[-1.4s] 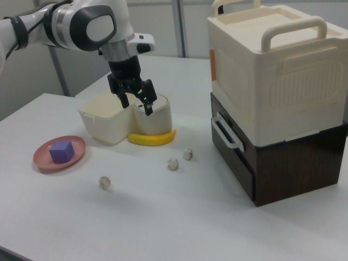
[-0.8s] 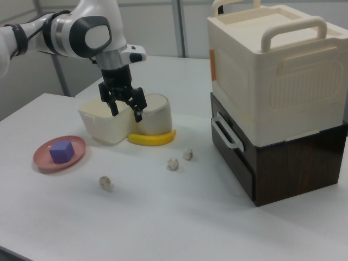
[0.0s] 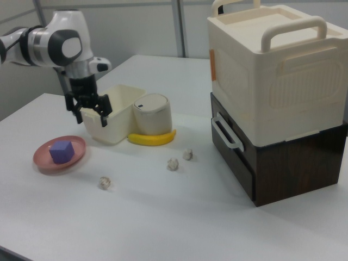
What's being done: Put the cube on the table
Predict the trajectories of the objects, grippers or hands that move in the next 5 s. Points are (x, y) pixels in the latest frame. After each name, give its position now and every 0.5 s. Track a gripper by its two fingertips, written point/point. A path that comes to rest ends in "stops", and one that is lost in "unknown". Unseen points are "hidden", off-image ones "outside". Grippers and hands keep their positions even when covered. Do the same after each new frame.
purple cube: (62, 152) (62, 152) (62, 152) (61, 151) (61, 150) (60, 150) (60, 150) (59, 150) (63, 145) (68, 140) (74, 134)
gripper: (105, 126)/(82, 124) (77, 138)/(54, 139) (73, 149)/(52, 150) (69, 144)/(48, 144) (65, 151)/(44, 152) (72, 141)/(52, 141) (74, 143)/(54, 143) (71, 143)/(50, 143) (67, 145)/(47, 145) (63, 149)/(49, 149) (70, 135)/(57, 135)

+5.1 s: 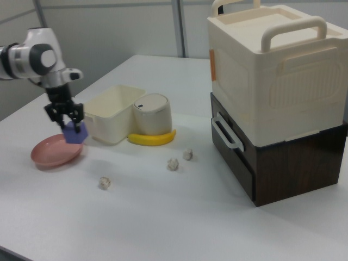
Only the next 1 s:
purple cube: (75, 133) (103, 153) (127, 170)
gripper: (79, 133)/(66, 133) (120, 141)/(103, 141) (140, 122)/(118, 119)

